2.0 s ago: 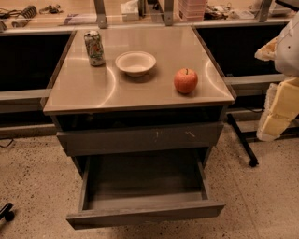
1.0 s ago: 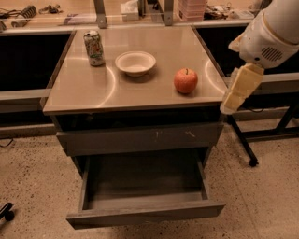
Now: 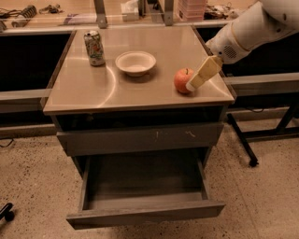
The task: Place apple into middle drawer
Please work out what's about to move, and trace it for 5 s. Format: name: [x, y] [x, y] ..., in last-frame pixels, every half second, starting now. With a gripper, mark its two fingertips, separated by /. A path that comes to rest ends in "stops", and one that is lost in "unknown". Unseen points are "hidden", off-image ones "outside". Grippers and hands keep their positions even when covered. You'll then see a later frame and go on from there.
red apple: [186, 81] [186, 81] [186, 81] [186, 80] [186, 78] [187, 79] [189, 83] [200, 94] [198, 103] [190, 146] [183, 183]
robot gripper with yellow fingers: [189, 88]/[206, 45] [184, 90]/[199, 52] [180, 92]/[193, 59] [177, 93]/[188, 66] [178, 91]/[184, 74] [180, 93]/[185, 74] [184, 98]/[189, 77] [194, 112]/[199, 86] [192, 120]/[197, 94] [184, 161]/[188, 135] [178, 196]/[180, 173]

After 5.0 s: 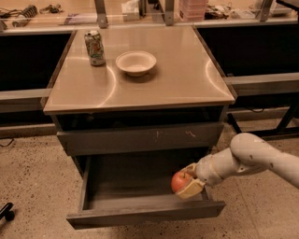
red apple: [183, 183] [183, 186] [180, 185] [174, 181] [166, 175] [162, 172] [162, 172] [163, 174] stops
robot gripper with yellow fingers: [178, 196]/[180, 173] [180, 199]/[181, 176] [176, 197]/[177, 174] [170, 193]/[171, 169] [162, 187]/[163, 162] [159, 184]/[160, 161] [158, 183]/[161, 161] [159, 184]/[162, 163] stops

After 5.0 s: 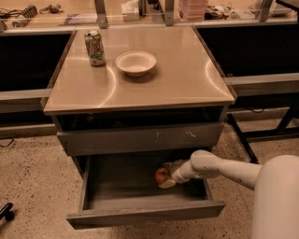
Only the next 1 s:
robot gripper with yellow fingers: [159, 186]/[163, 165] [160, 189]/[164, 162] [161, 197]/[167, 156]

